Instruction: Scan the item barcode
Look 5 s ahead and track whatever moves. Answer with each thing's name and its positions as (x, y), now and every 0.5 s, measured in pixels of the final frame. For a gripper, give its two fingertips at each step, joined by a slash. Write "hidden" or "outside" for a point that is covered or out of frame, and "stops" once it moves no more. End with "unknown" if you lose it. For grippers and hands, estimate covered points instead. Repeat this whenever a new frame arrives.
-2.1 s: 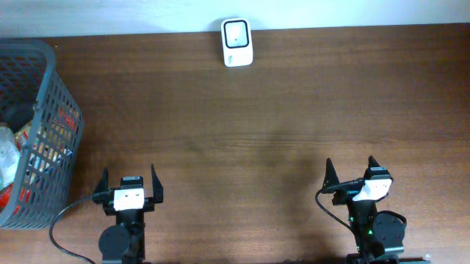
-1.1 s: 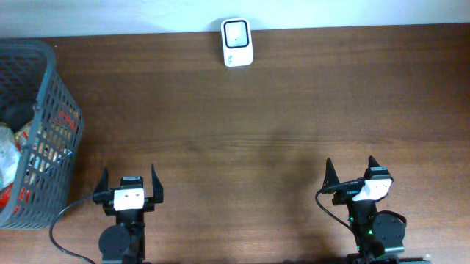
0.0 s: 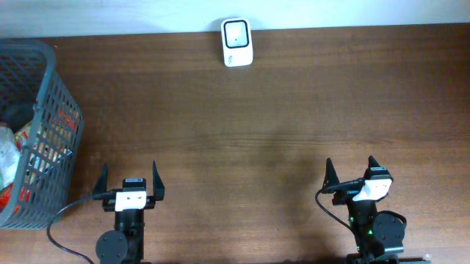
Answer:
white tube with gold cap: (6, 154) (6, 154) (6, 154) (6, 154) hidden hidden (90, 45) (168, 80) (229, 122) (242, 140) (249, 144)
left gripper: (105, 163)/(154, 161) (107, 132)/(154, 128) (156, 97)/(163, 62) outside (4, 143)/(26, 136) (35, 122)/(47, 105) (82, 90)/(78, 58) (171, 100)/(172, 72) (223, 128)/(237, 118) (182, 89)/(186, 71) (138, 43)/(128, 9)

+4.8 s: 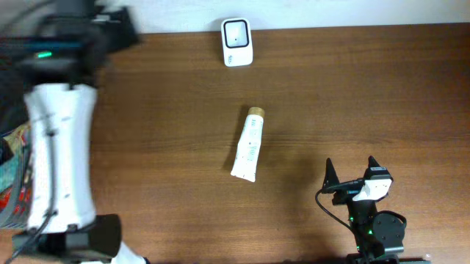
yellow snack bag: (23, 141) (24, 141) (26, 141) (55, 65) (162, 116) (198, 137) stops
left gripper: (138, 43)/(128, 9) outside (15, 139)/(34, 132) (60, 76)/(53, 45) (161, 116)/(174, 107) (208, 98)/(210, 71) outside outside (22, 146)/(37, 137) (113, 123)/(120, 105) (203, 100)/(203, 73)

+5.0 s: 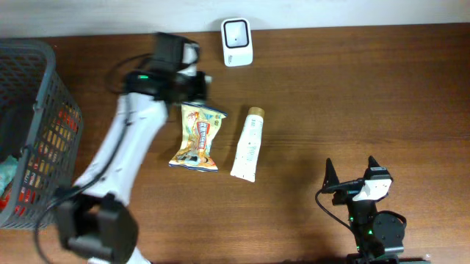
small teal tissue pack: (200, 84) (293, 138) (305, 155) stops
teal wipes pouch: (6, 173) (6, 173) (6, 173) (6, 173) hidden hidden (153, 87) (159, 116) (164, 136) stops
left gripper: (203, 100)/(203, 73) (287, 132)/(292, 108) (251, 87)/(256, 62) outside outside (1, 154)/(19, 145) (101, 121)/(106, 99) (183, 115)/(180, 89) (56, 120)/(65, 100) (2, 144)/(19, 129) (13, 158)/(34, 153)

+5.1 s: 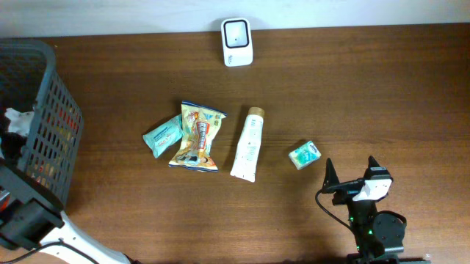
small teal tissue pack: (305, 155) (305, 155) (305, 155) (305, 155) (305, 155) (305, 155) (305, 155) (305, 155) (305, 155) (306, 152) (310, 138)
orange spaghetti packet: (40, 160) (35, 157) (11, 129) (94, 83) (205, 79) (275, 129) (278, 141) stops
left gripper: (16, 160)/(38, 158) (15, 155)/(38, 154) outside outside (200, 76)/(216, 60) (271, 111)/(289, 106) (255, 93)/(259, 66) (115, 62)/(112, 26) (101, 63)/(98, 26) stops
right gripper: (329, 158)/(371, 155) (329, 158)/(371, 155) (329, 158)/(371, 155) (329, 158)/(371, 155) (329, 158)/(371, 155) (329, 158)/(371, 155) (329, 158)/(371, 155) (326, 156)/(367, 153) (310, 152)/(345, 142) (301, 159)/(310, 143) (320, 152)/(324, 133)

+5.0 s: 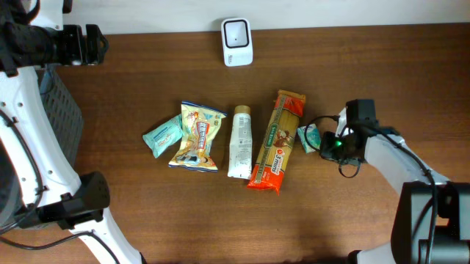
small teal tissue pack: (310, 138) (310, 138) (310, 138) (311, 95) (311, 51) (287, 46) (242, 72) (243, 32) (244, 37) hidden hidden
right gripper: (320, 152)/(324, 133) (303, 137)/(311, 123) (311, 142)/(319, 129) (313, 102)/(318, 93) (314, 63)/(318, 57) (292, 58)/(295, 52) (248, 81)/(250, 72) (239, 38)/(250, 35) (239, 38)/(250, 34) (230, 24)/(244, 19) (235, 29)/(249, 25)

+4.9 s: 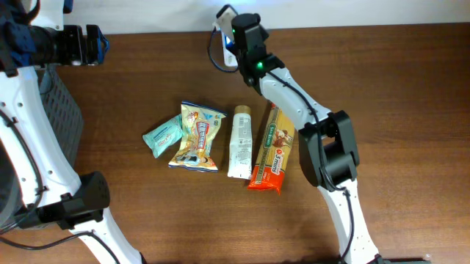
white tube with gold cap: (240, 143) (240, 143) (240, 143) (240, 143) (240, 143) (238, 143) (247, 139) (250, 138) (251, 139) (250, 105) (252, 95)
small teal tissue pack: hidden hidden (333, 79) (370, 139) (370, 139) (370, 139) (370, 139) (370, 139) hidden hidden hidden
right gripper: (235, 28)/(248, 23) (255, 40)/(265, 33) (334, 84)/(340, 69) (343, 127)/(369, 136) (262, 130)/(273, 119) (240, 142)/(248, 125) (239, 143)/(256, 133) (246, 141)/(261, 134) (248, 148)/(258, 134) (247, 125)/(258, 110) (249, 116)/(260, 101)

